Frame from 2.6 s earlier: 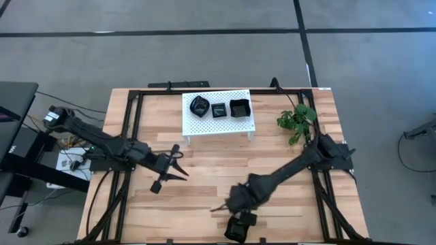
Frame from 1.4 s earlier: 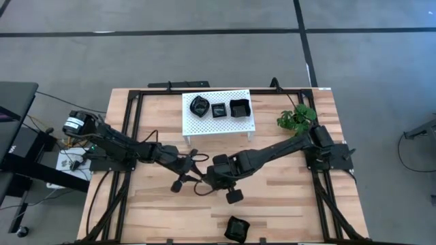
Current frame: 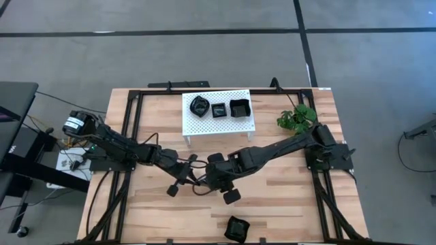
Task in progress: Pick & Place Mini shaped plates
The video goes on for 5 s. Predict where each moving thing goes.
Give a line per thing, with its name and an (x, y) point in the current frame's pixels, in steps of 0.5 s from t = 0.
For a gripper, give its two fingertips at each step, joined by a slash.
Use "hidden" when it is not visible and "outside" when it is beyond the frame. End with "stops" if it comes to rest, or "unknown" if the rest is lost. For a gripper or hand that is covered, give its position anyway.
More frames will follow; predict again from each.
small glossy black plate: (207, 180) (208, 169) (202, 123) (197, 102) (199, 103) stops
robot's left gripper: (200, 186)/(200, 186) (205, 178)/(205, 179) (197, 130)/(197, 130) (197, 113)/(197, 113) (198, 112)/(199, 114) (198, 113)/(200, 116) (196, 118)/(197, 120) (182, 104)/(182, 104) (185, 105)/(185, 105) (184, 107)/(184, 107) (184, 109)/(184, 109)
robot's right gripper: (216, 187)/(213, 182) (237, 179)/(235, 171) (246, 181)/(247, 174) (240, 178)/(241, 172) (239, 178)/(240, 171) (239, 177)/(239, 171) (228, 157)/(230, 151) (215, 107)/(215, 107) (215, 92)/(216, 92) (212, 98)/(212, 98) (207, 99)/(207, 99)

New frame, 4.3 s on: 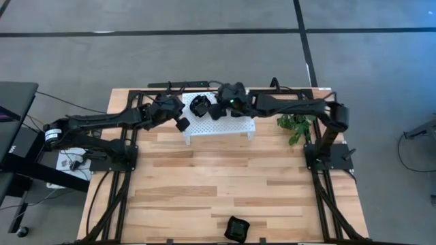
robot's left gripper: (185, 105)/(185, 105) (184, 107)/(184, 107) (184, 109)/(184, 109) (185, 107)/(185, 108) (185, 107)/(185, 107) (186, 108)/(186, 109) (187, 109)/(187, 109) (190, 104)/(190, 104) (189, 104)/(189, 104) (193, 107)/(193, 107) (193, 106)/(193, 106)
robot's right gripper: (215, 96)/(215, 96) (208, 101)/(208, 101) (207, 97)/(207, 97) (212, 96)/(212, 96) (209, 97)/(209, 97) (206, 96)/(206, 96) (207, 93)/(207, 93) (212, 96)/(212, 96) (211, 97)/(211, 97) stops

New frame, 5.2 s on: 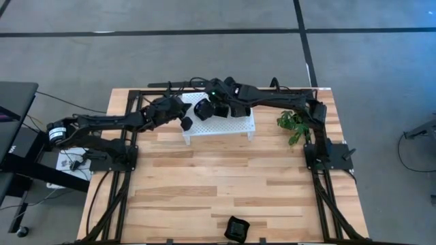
black wavy square plate: (237, 229) (237, 229) (237, 229) (237, 229) (237, 229) (237, 229) (237, 229) (237, 229) (238, 227) (238, 198) (238, 134)
robot's left gripper: (192, 105)/(192, 105) (191, 120)/(191, 120) (193, 135)/(193, 135) (193, 133)/(193, 133) stops
robot's right gripper: (211, 96)/(211, 96) (215, 114)/(215, 114) (234, 177)/(234, 177) (221, 204)/(221, 203) (216, 203)/(217, 199) (240, 218)/(241, 214) (242, 221)/(243, 217) (241, 221)/(242, 216) (241, 222)/(242, 220) (244, 194)/(244, 194) (244, 124)/(244, 124)

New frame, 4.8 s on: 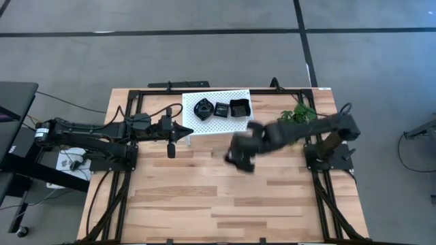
black wavy square plate: (236, 159) (239, 108) stops
robot's left gripper: (194, 131)/(194, 131) (194, 131)/(194, 131) (194, 131)/(194, 131) (193, 131)/(194, 131) (193, 131)/(193, 131) (174, 127)/(174, 127) (157, 129)/(157, 129) (162, 134)/(162, 135) (162, 134)/(162, 135) (166, 137)/(166, 137) (169, 139)/(169, 139)
robot's right gripper: (242, 152)/(242, 152) (249, 102)/(249, 102) (246, 104)/(246, 104) (245, 106)/(248, 105) (249, 96)/(252, 95) (259, 130)/(259, 126) (268, 150)/(268, 146) (276, 158)/(274, 155) stops

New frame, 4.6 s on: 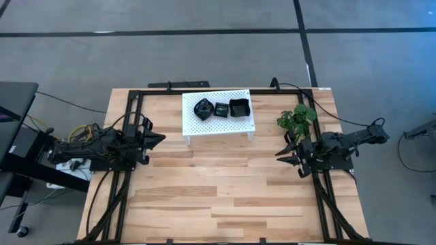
robot's left gripper: (166, 137)/(166, 137) (170, 139)/(170, 140) (173, 141)/(173, 142) (174, 142)/(174, 142) (173, 142)/(173, 142) (170, 144)/(170, 144) stops

